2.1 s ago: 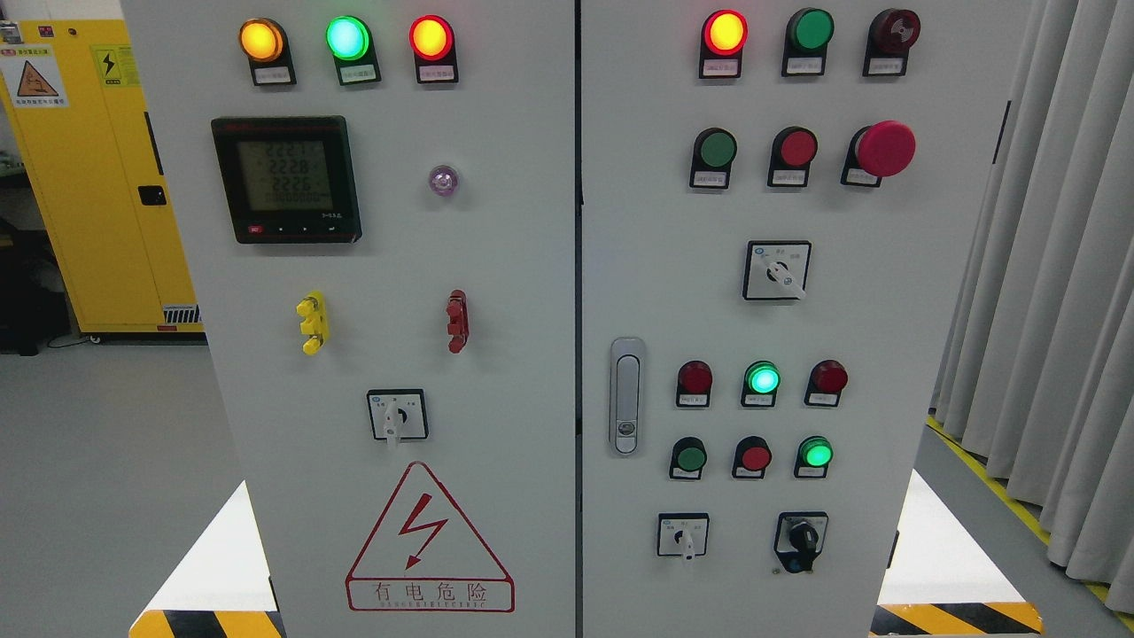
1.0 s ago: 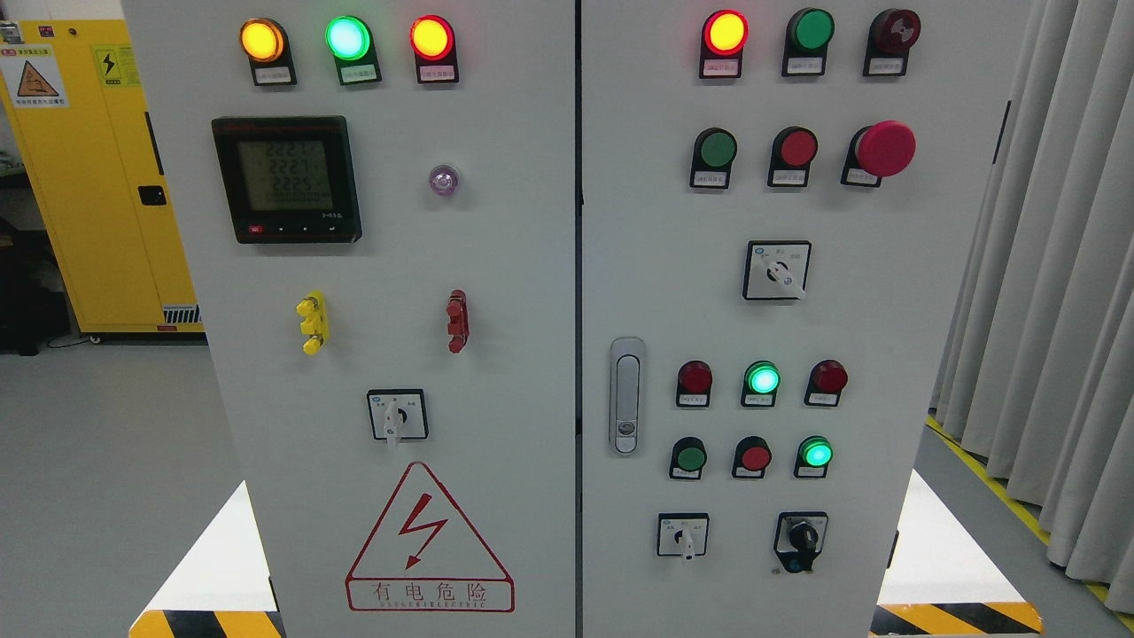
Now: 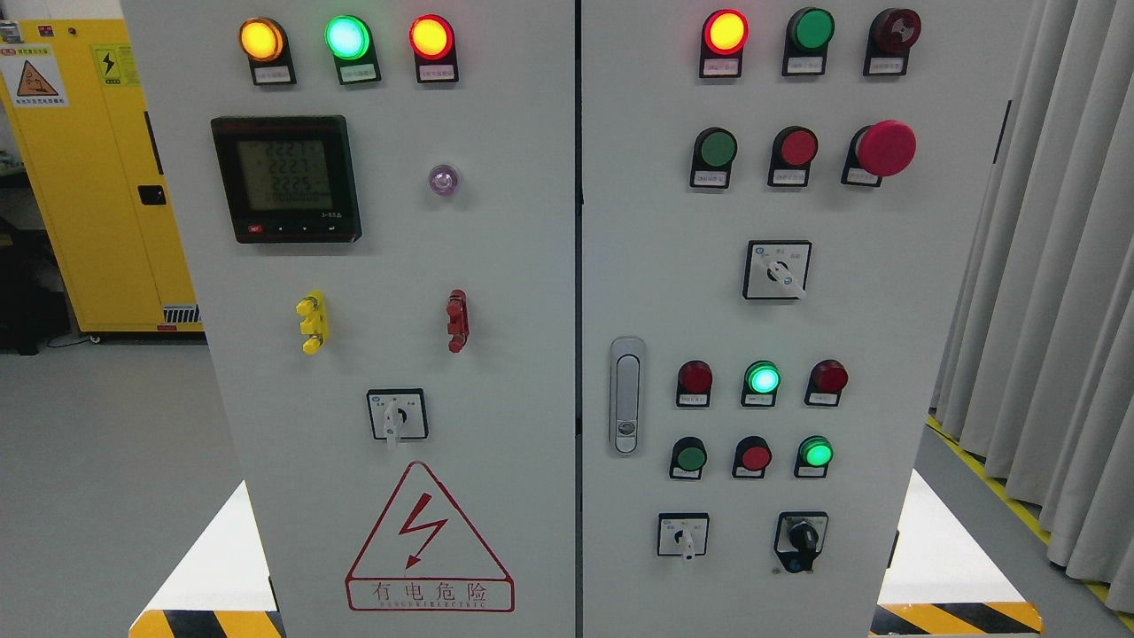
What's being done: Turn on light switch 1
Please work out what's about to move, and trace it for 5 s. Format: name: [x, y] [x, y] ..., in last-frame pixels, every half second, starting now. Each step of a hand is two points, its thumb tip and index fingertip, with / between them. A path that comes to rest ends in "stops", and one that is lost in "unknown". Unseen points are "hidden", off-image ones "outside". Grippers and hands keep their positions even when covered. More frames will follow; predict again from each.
grey robot hand: outside outside outside outside outside [377, 482]/[361, 487] [383, 470]/[363, 476] [388, 459]/[364, 464] [390, 450]/[368, 456] [394, 444]/[373, 451] [400, 437]/[379, 444]

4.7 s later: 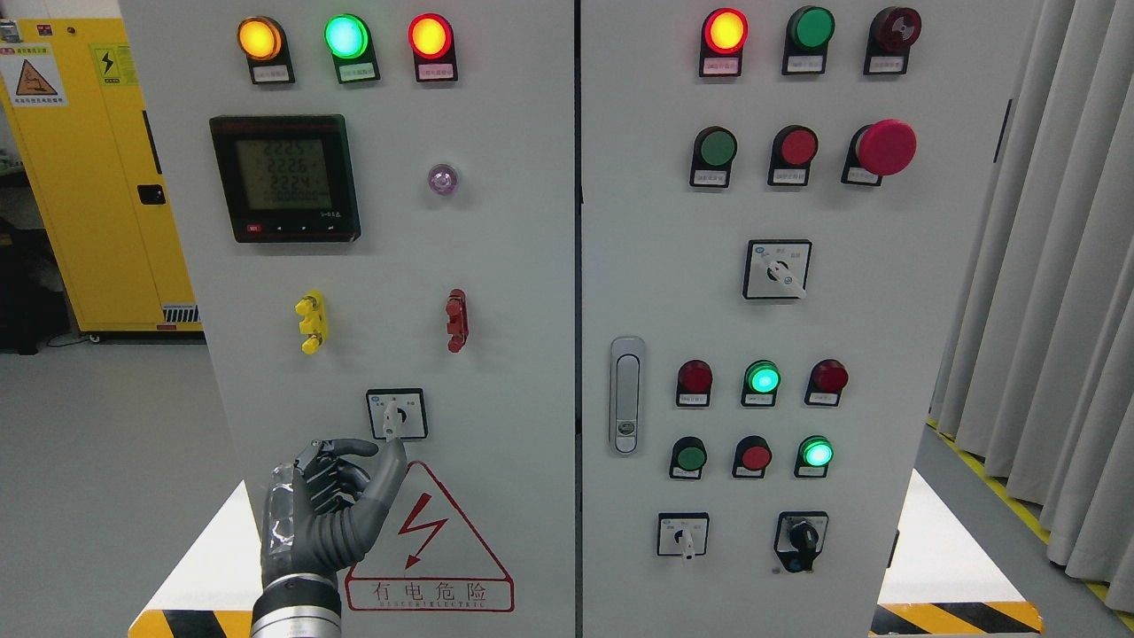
grey robot hand: [397, 441]/[376, 448] [402, 434]/[381, 441] [404, 434]/[382, 443] [404, 434]/[383, 443] [406, 431]/[385, 441] [406, 427]/[385, 439] [406, 424]/[385, 437] stops

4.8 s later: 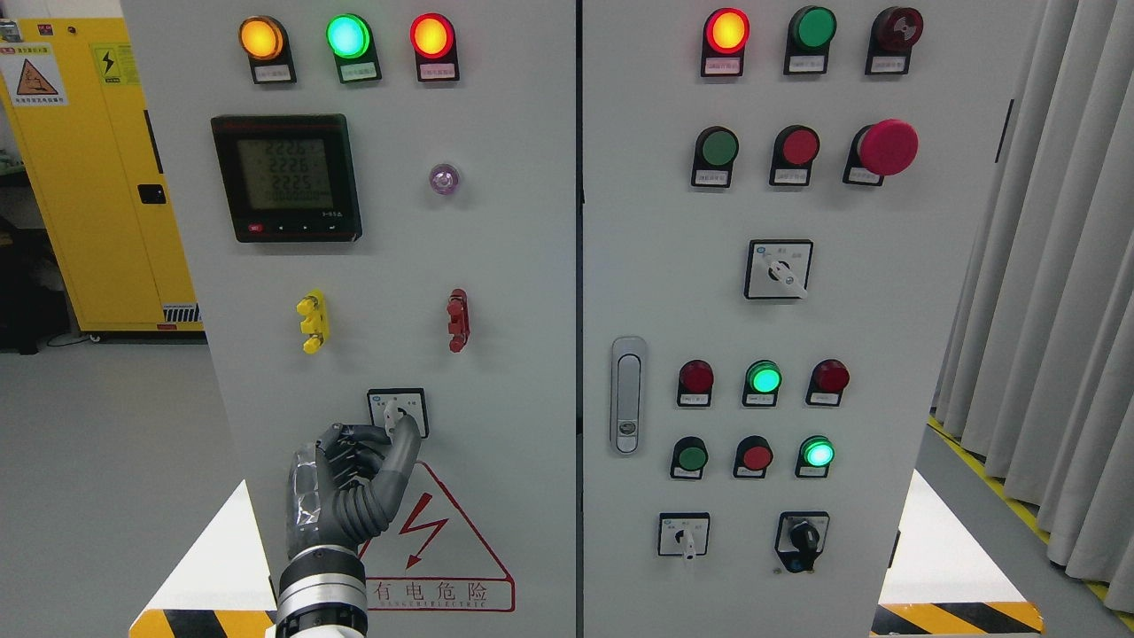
grey robot hand: [406, 416]/[386, 434] [406, 415]/[386, 434] [406, 413]/[386, 434] [408, 412]/[387, 436] [407, 409]/[387, 437] [400, 409]/[385, 436] [400, 409]/[385, 436] [399, 409]/[385, 436] [395, 404]/[381, 434] [390, 408]/[376, 436] [384, 432]/[369, 459]

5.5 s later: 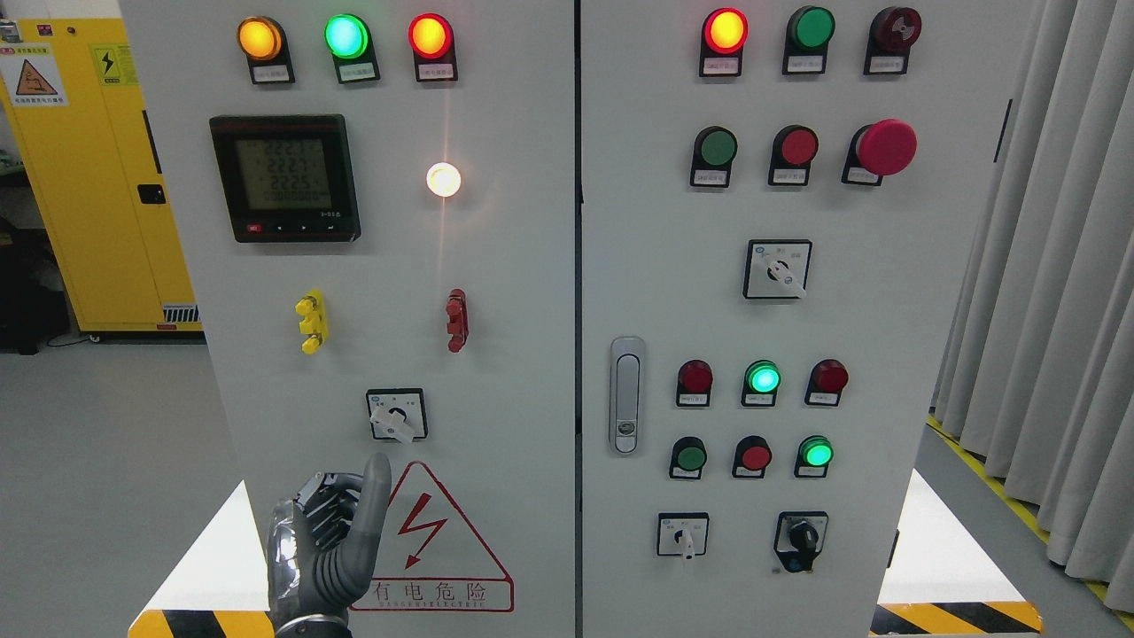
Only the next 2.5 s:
grey robot hand: [377, 455]/[361, 482] [349, 582]/[335, 596] outside outside outside outside

